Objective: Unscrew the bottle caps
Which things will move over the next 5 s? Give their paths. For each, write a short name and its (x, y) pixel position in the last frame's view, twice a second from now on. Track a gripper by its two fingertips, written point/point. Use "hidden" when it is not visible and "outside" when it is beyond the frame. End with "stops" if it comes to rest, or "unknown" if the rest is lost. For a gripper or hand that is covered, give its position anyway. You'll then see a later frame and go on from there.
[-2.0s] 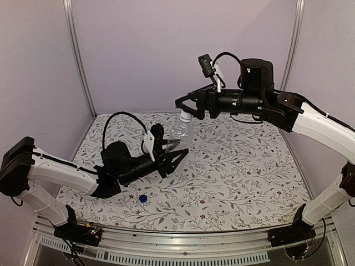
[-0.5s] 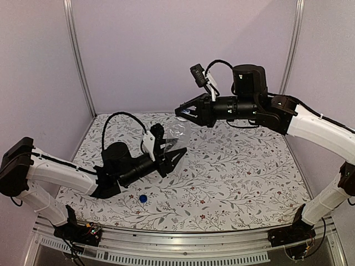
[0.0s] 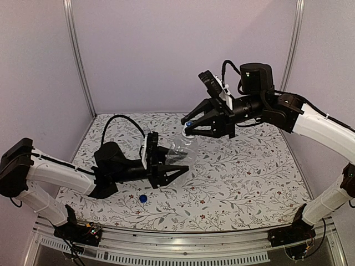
clear unlabeled plastic bottle: (181, 157) (181, 158) (180, 150) (177, 142) (175, 140) (174, 141) (173, 142) (177, 152) (179, 157) (179, 156) (177, 150)
white bottle cap with blue top: (189, 126) (189, 129) (186, 119) (182, 112) (181, 109) (181, 110) (181, 111) (183, 121) (186, 126) (185, 125) (182, 119)
robot's left gripper: (186, 156)/(188, 169) (187, 159)/(188, 170) (183, 149)/(186, 159) (178, 141)/(185, 149) (175, 139)/(183, 147) (175, 139)/(183, 147) (175, 139)/(183, 147) (182, 152)/(185, 163) (184, 158)/(185, 170) (183, 155)/(185, 167) (181, 149)/(184, 160)
robot's right gripper: (186, 129)/(183, 122) (189, 134)/(182, 120) (190, 120)/(190, 103) (176, 101)/(190, 94) (172, 107)/(182, 102) (171, 109)/(178, 106) (172, 110)/(176, 107) (179, 125)/(178, 118) (183, 132)/(180, 125) (184, 132)/(180, 117) (187, 128)/(183, 110)

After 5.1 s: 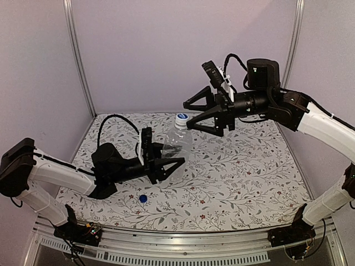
clear unlabeled plastic bottle: (176, 149) (176, 146) (174, 144) (175, 147) (175, 152) (176, 158) (173, 159) (156, 145) (142, 133) stops
white bottle cap with blue top: (182, 118) (181, 115) (180, 113) (181, 114) (183, 117) (184, 121) (195, 112) (202, 131) (201, 164) (193, 186) (195, 187)
robot's left gripper: (180, 148)/(184, 159) (179, 146)/(183, 155) (177, 144)/(182, 152) (175, 143)/(181, 151) (177, 145)/(182, 154) (181, 157)/(182, 169) (178, 159)/(179, 171) (158, 141)/(162, 150) (143, 130)/(151, 138) stops
robot's right gripper: (188, 124)/(185, 106) (176, 103)/(184, 94) (167, 112)/(177, 106) (169, 113)/(174, 110) (171, 114)/(174, 110) (179, 127)/(177, 120) (190, 115)/(189, 110) (199, 130)/(200, 126) (196, 166)/(198, 162) (188, 187)/(191, 184) (189, 187)/(192, 184)

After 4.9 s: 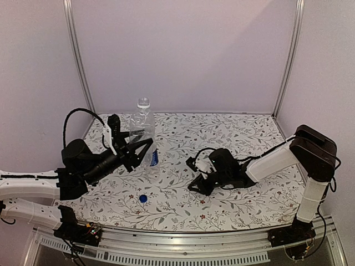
clear unlabeled plastic bottle: (142, 134) (142, 134) (142, 134) (145, 137) (160, 147) (168, 147) (172, 148) (172, 148) (180, 146) (195, 143) (195, 150)
robot's left gripper: (143, 132)/(151, 140) (143, 132)/(151, 140) (143, 132)/(151, 139) (146, 134)/(154, 142) (161, 145)/(168, 155) (170, 146)/(177, 156) (173, 146)/(180, 156) (173, 146)/(180, 156) (168, 141)/(183, 160) (151, 127)/(168, 144) (143, 126)/(161, 142)
robot's right gripper: (189, 187)/(192, 184) (189, 188)/(193, 184) (188, 189)/(194, 182) (188, 166)/(199, 154) (191, 120)/(202, 105) (174, 125)/(185, 116) (174, 126)/(179, 121) (175, 126)/(179, 122) (182, 123)/(187, 120) (194, 124)/(200, 120) (190, 137)/(196, 134)

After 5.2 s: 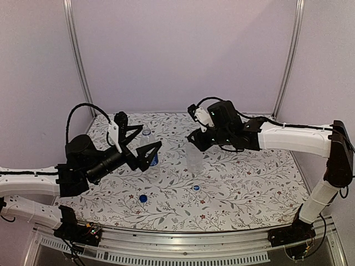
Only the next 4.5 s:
robot's left gripper: (143, 127)/(161, 144) (142, 128)/(161, 144) (142, 129)/(161, 145) (142, 129)/(161, 145) (140, 131)/(160, 146) (122, 116)/(145, 126) (99, 105)/(121, 109) (91, 107)/(112, 110) (91, 110)/(112, 115) (91, 110)/(112, 115)
robot's right gripper: (190, 138)/(195, 134) (190, 138)/(196, 135) (191, 140)/(200, 135) (190, 140)/(203, 132) (190, 135)/(209, 125) (213, 115)/(233, 110) (239, 109)/(258, 107) (243, 114)/(263, 110) (245, 116)/(265, 112) (245, 117)/(265, 112)

